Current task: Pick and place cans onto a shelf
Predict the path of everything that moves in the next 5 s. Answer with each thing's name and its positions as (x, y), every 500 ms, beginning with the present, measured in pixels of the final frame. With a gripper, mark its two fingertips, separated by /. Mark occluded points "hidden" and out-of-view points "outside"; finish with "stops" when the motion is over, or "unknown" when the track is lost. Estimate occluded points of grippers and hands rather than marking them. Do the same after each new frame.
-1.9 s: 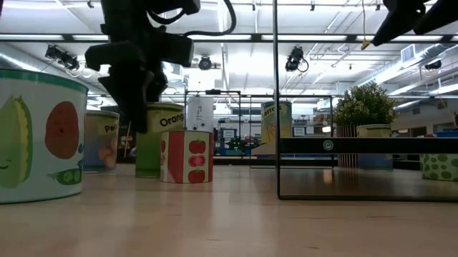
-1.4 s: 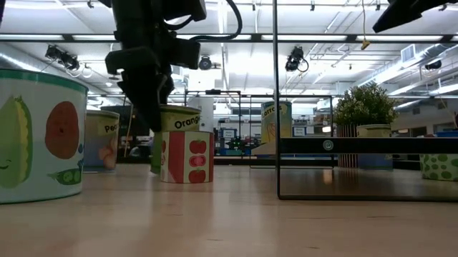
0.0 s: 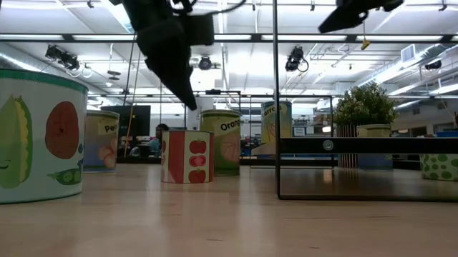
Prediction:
green oranges can: (220, 143) (220, 143) (220, 143) (220, 143) (220, 143) (220, 143) (241, 137) (277, 128) (312, 119) (326, 119) (326, 124)
robot's left gripper: (196, 109)/(195, 106) (207, 88)/(206, 83) (200, 52)/(197, 43) (180, 48)/(177, 38) (175, 37)/(174, 24) (175, 43)/(174, 30) (175, 44)/(174, 31) (175, 47)/(174, 34) (175, 47)/(174, 35) stops
robot's right gripper: (342, 14)/(318, 32) (293, 24)/(279, 41) (239, 42)/(233, 54) (211, 81)/(210, 86) (197, 105)/(201, 108) (208, 123)/(212, 122) (214, 125)/(215, 125) (266, 62)/(254, 73) (321, 89)/(310, 95) (324, 110)/(315, 114) (336, 104)/(328, 102)

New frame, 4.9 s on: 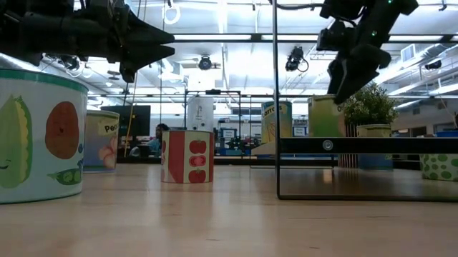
robot's right gripper: (336, 103)/(327, 103) (333, 103)/(328, 98) (304, 87)/(295, 83) (274, 86)/(267, 83) (275, 85)/(269, 85) (279, 90)/(271, 90) (284, 94)/(275, 94) (280, 92)/(272, 93) (279, 104)/(272, 99) (277, 104)/(267, 99) (270, 88)/(263, 88)

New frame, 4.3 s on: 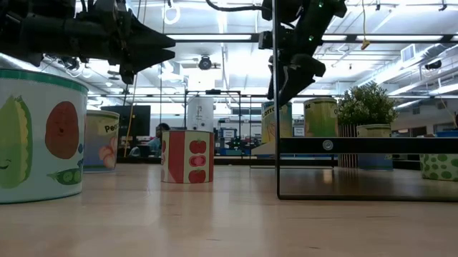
robot's left gripper: (175, 53)/(176, 42) (175, 54)/(176, 43) (175, 54)/(176, 43) (175, 57)/(175, 46) (175, 57)/(175, 46) (175, 57)/(175, 46) (175, 57)/(175, 46) (175, 61)/(175, 51) stops
robot's right gripper: (279, 105)/(269, 98) (275, 100)/(267, 97) (269, 102)/(263, 103) (276, 109)/(269, 110) (275, 109)/(273, 111) (269, 108)/(278, 110) (266, 107)/(276, 109) (264, 80)/(270, 84) (303, 78)/(301, 74) (331, 105)/(326, 91) (324, 105)/(319, 91)

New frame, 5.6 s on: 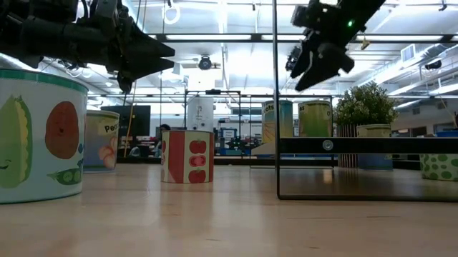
blue and yellow peas can: (374, 147) (374, 147) (374, 147) (374, 147) (374, 147) (374, 147) (374, 147) (374, 147) (374, 147) (378, 139) (370, 106)
robot's right gripper: (297, 91)/(292, 77) (285, 117)/(278, 92) (280, 116)/(275, 91) (299, 77)/(295, 64) (344, 79)/(346, 76) (358, 103)/(365, 103) (371, 126)/(380, 123) (367, 130)/(374, 127) (374, 142)/(378, 138) (381, 133)/(379, 131) (375, 99)/(369, 102)

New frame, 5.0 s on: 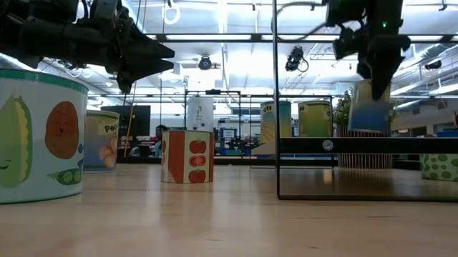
blue and yellow peas can: (370, 106) (360, 113) (342, 119) (338, 121) (336, 122) stops
robot's left gripper: (174, 64)/(175, 53) (174, 64)/(175, 53) (174, 65)/(175, 53) (174, 65)/(175, 53) (174, 65)/(175, 53) (173, 32)/(167, 16) (176, 12)/outside (160, 63)/(161, 58) (121, 57)/(117, 45) (87, 88)/(86, 77) (67, 95)/(66, 93)
robot's right gripper: (375, 99)/(369, 102) (363, 103)/(349, 107) (354, 111)/(335, 114) (351, 96)/(336, 99) (342, 92)/(330, 89) (320, 61)/(311, 64) (340, 27)/(329, 35) (346, 29)/(330, 36) (331, 3)/(323, 12) (333, 23)/(323, 28) (325, 19)/(319, 21)

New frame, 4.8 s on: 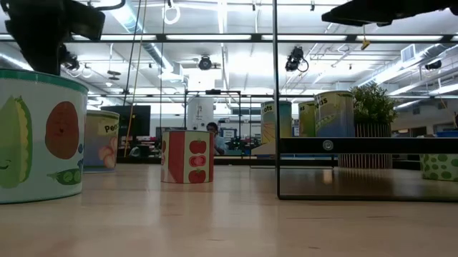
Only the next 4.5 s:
peaches can: (96, 141) (96, 141) (96, 141) (104, 141) (115, 141) (178, 133) (241, 124) (280, 121) stops
robot's left gripper: (56, 95)/(55, 88) (56, 109)/(52, 109) (68, 137)/(67, 138) (104, 133)/(102, 133) (116, 137)/(114, 137) (185, 98)/(190, 89) (256, 103)/(265, 96) (273, 117)/(286, 114) (269, 106)/(281, 105) (250, 85)/(258, 81)
robot's right gripper: (329, 16)/(322, 19) (316, 28)/(311, 30) (316, 26)/(307, 31) (318, 22)/(307, 28) (319, 23)/(307, 31) (315, 28)/(307, 33) (314, 36)/(308, 39) (315, 36)/(309, 39) (315, 37)/(309, 40) (320, 38)/(312, 42)

